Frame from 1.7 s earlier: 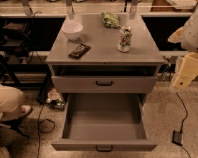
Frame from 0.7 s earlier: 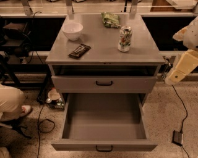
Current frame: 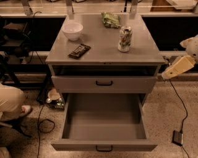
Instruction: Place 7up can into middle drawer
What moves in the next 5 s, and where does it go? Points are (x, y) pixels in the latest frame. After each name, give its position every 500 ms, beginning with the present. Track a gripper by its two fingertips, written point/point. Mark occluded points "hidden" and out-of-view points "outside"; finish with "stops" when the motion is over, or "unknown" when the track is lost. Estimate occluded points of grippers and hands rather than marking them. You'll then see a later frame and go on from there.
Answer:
robot gripper with yellow fingers: (163, 77)/(181, 44) (161, 72)/(182, 41) (159, 66)/(182, 38) (147, 58)/(170, 35) (138, 54)/(162, 34) (131, 51)/(156, 33) (127, 49)/(151, 33) (123, 47)/(145, 32) (118, 46)/(140, 33) (116, 45)/(135, 34) (117, 42)/(127, 36)

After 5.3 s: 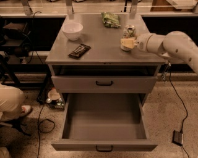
7up soda can: (128, 38) (146, 35) (155, 37) (159, 40) (160, 50) (158, 64) (152, 84) (142, 98) (141, 100) (136, 108) (127, 113)
robot gripper with yellow fingers: (121, 41)/(129, 35) (139, 40)/(147, 32) (148, 42)/(155, 33) (153, 46)/(158, 36) (153, 56)/(158, 46) (152, 70)/(157, 60) (146, 90)/(151, 80) (138, 103)/(142, 95) (137, 105)/(140, 97) (131, 112)/(135, 104) (123, 116)/(126, 109)

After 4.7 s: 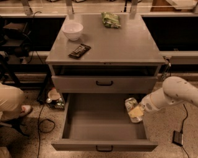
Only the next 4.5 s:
7up soda can: (134, 110) (123, 114) (113, 118) (109, 118) (106, 118) (105, 118) (105, 118) (102, 117) (98, 117) (96, 118)
robot gripper with yellow fingers: (129, 114)/(133, 106) (119, 117)/(123, 110) (109, 121)/(112, 114) (105, 121)/(108, 114) (101, 121)/(105, 115) (101, 121)/(104, 115) (100, 121)/(105, 114) (98, 123)/(108, 111) (101, 123)/(115, 110) (108, 121)/(123, 110)

